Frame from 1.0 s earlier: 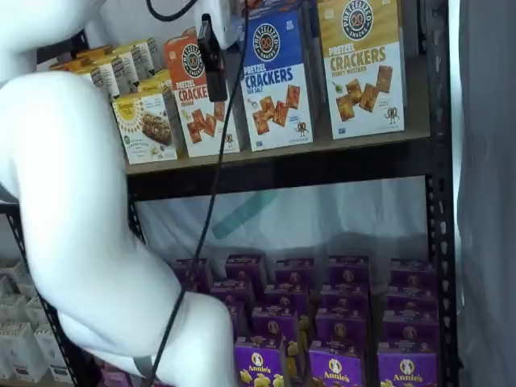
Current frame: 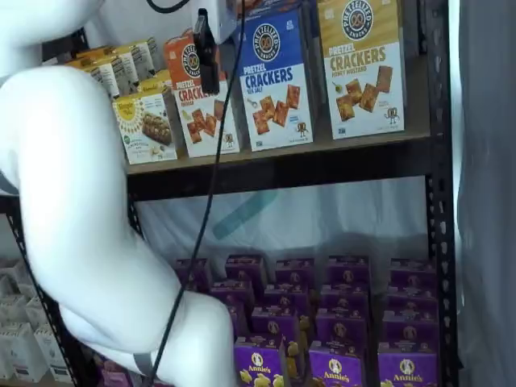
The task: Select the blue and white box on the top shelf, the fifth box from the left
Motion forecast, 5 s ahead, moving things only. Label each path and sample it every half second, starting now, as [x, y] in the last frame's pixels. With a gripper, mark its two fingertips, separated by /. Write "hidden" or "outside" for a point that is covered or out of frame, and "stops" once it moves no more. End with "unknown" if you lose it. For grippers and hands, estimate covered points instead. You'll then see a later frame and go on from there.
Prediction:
black two-finger gripper: [210, 92]/[231, 79] [204, 71]/[226, 62] [206, 54]/[227, 48] [213, 49]/[232, 44] [222, 43]/[240, 38] [229, 40]/[246, 35] [235, 40]/[251, 36] [239, 41]/[255, 36] [242, 41]/[257, 36] stops

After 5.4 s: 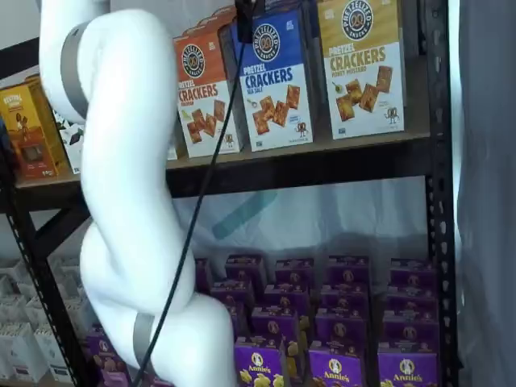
blue and white pretzel crackers box: [275, 80] [275, 80] [274, 80] [274, 80] [274, 81] [274, 81] [273, 82] [268, 85] [262, 89] [252, 102] [250, 118]
black two-finger gripper: [245, 43]/[260, 37] [250, 44]/[263, 38] [253, 44]/[265, 39] [256, 44]/[265, 40] [257, 46]/[265, 41] [258, 46]/[265, 42] [258, 47]/[265, 43] [252, 49]/[260, 45] [245, 50]/[253, 46] [232, 64]/[241, 59] [231, 79]/[239, 73]

